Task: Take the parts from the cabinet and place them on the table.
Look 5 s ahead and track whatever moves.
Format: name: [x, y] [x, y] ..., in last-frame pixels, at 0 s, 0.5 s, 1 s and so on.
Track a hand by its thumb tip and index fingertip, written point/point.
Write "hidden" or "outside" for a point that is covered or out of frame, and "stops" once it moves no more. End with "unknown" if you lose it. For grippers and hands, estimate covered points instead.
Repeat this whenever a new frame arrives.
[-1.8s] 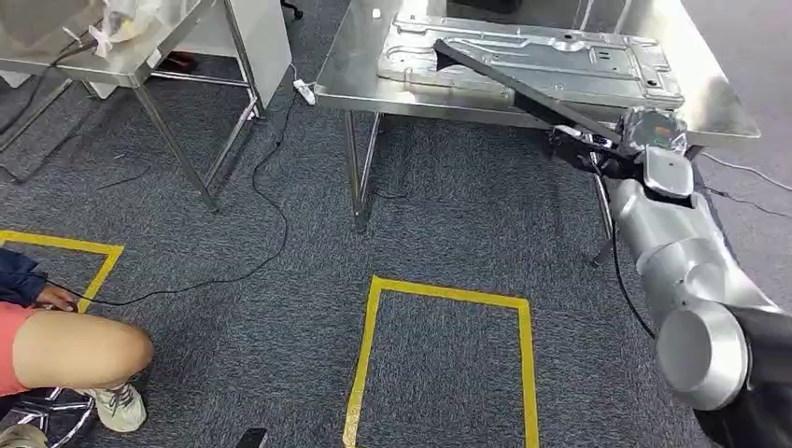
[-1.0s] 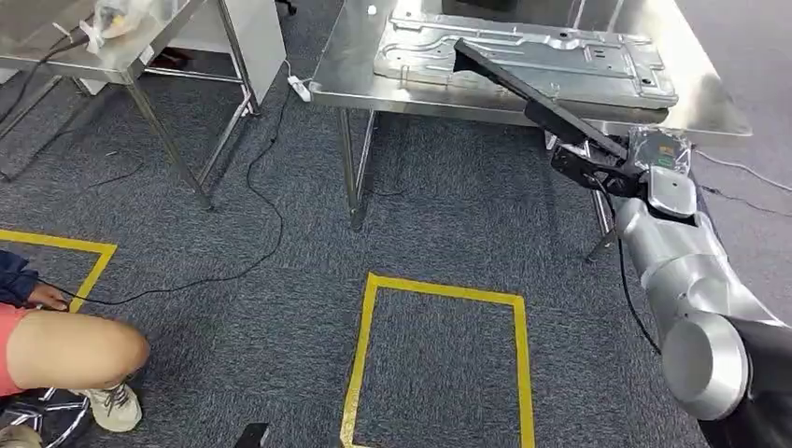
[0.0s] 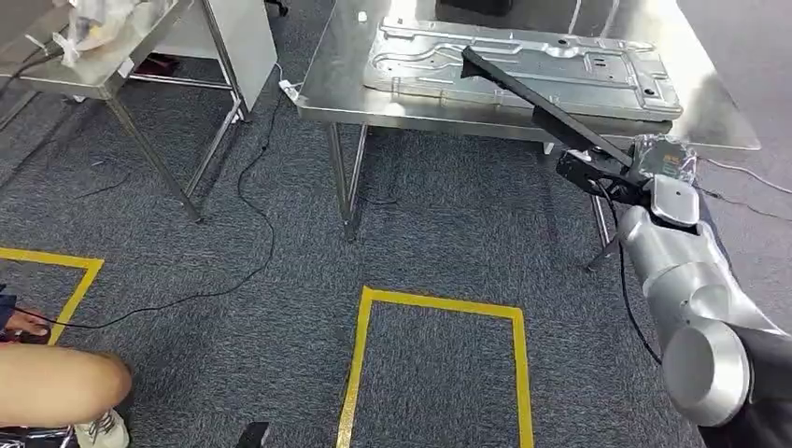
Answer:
right five-fingered robot hand: [626, 161]/[637, 139] [624, 157]/[635, 134] [621, 153]/[632, 130] [626, 146]/[637, 124] [615, 156]/[626, 134] [624, 163]/[635, 141] [624, 169]/[635, 147] [623, 172]/[634, 150] [621, 173]/[632, 150] [617, 174]/[627, 151] [613, 174]/[622, 152]
human hand on the left: [45, 322]/[46, 333] [38, 329]/[41, 342] [32, 336]/[36, 350] [26, 353]/[30, 368] [7, 387]/[9, 400] outside outside outside outside outside outside

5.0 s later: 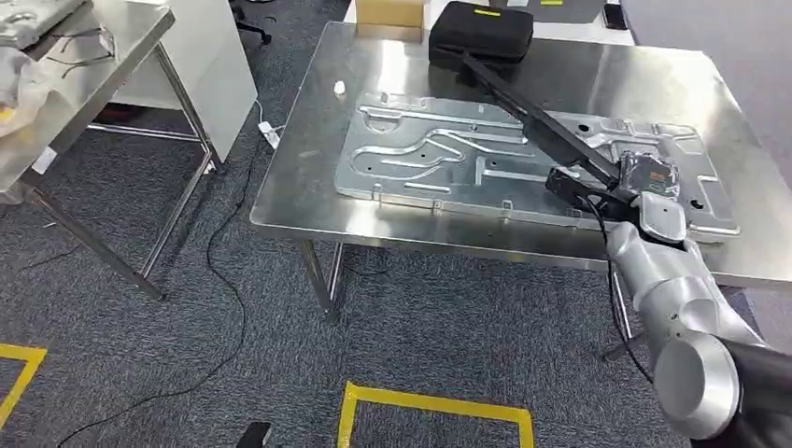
black plastic license plate holder: [552, 131] [550, 140] [546, 144] [537, 141] [509, 168] [495, 179] [503, 185] [496, 184] [493, 182] [505, 183] [514, 191]
right five-fingered robot hand: [613, 174]/[622, 152] [611, 181]/[622, 160] [608, 183]/[619, 161] [601, 176]/[613, 152] [568, 202]/[577, 179] [535, 220]/[543, 199] [526, 224]/[536, 201] [520, 229]/[530, 199] [517, 229]/[528, 194] [519, 223]/[532, 187] [549, 153]/[559, 107]

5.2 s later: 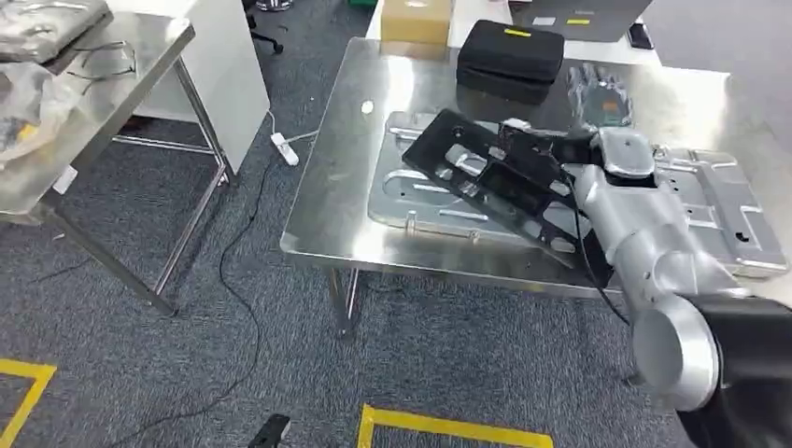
black plastic license plate holder: [517, 196] [505, 194] [509, 193] [503, 187] [502, 174] [490, 160] [489, 149] [492, 134] [482, 111] [488, 98] [476, 84]
right five-fingered robot hand: [564, 119]/[572, 68] [568, 127]/[575, 79] [565, 138]/[575, 91] [573, 152]/[583, 106] [573, 158]/[583, 113] [574, 163]/[584, 119] [575, 166]/[585, 122] [577, 167]/[587, 124] [579, 173]/[590, 129] [576, 186]/[585, 143] [584, 229]/[596, 185]
human hand on the left: outside outside outside outside outside outside outside outside [14, 394]/[11, 407] [23, 361]/[25, 376] [39, 345]/[40, 360]

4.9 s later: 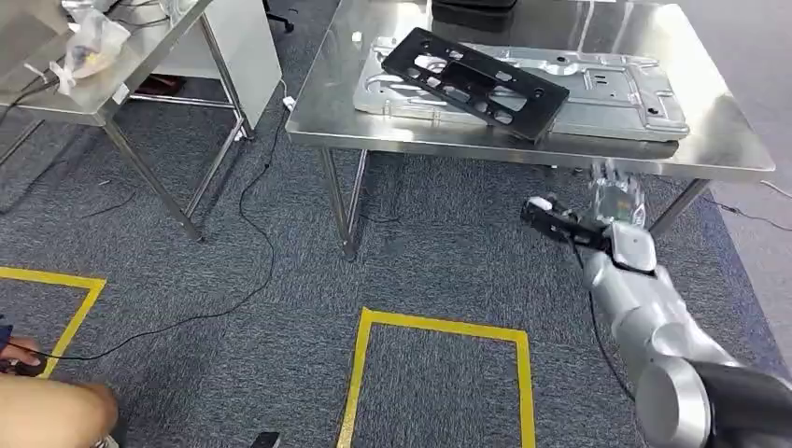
black plastic license plate holder: [475, 85] [480, 81] [486, 78] [486, 77] [478, 71] [481, 62] [480, 53] [482, 50] [478, 49] [467, 44] [422, 39]
right five-fingered robot hand: [582, 207]/[594, 163] [592, 317]/[606, 273] [598, 408]/[613, 374] [598, 446]/[613, 426] outside outside outside outside outside outside outside
human hand on the left: [37, 347]/[38, 363] [46, 336]/[48, 351] [53, 329]/[54, 343] [57, 328]/[57, 342] [62, 329]/[62, 341] [71, 313]/[69, 325] [77, 300]/[75, 311] [82, 294]/[80, 303] [83, 294]/[80, 303] [74, 299]/[71, 307] [38, 331]/[34, 339]

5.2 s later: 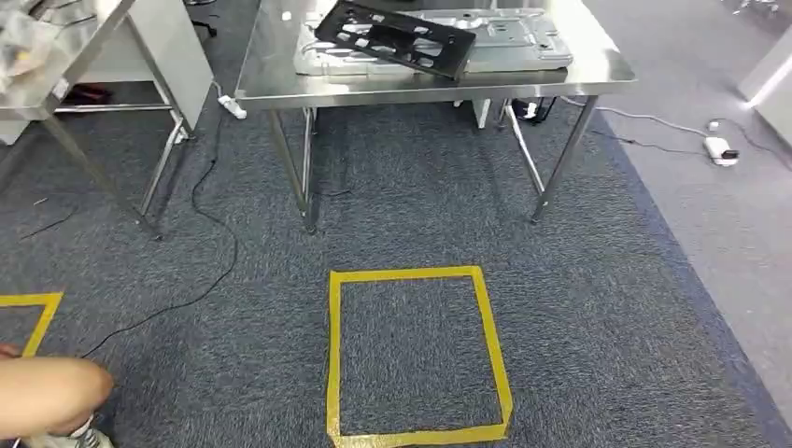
black plastic license plate holder: [395, 38] [345, 35] [273, 43] [220, 47] [150, 66] [79, 85] [16, 121] [10, 131] hidden hidden hidden

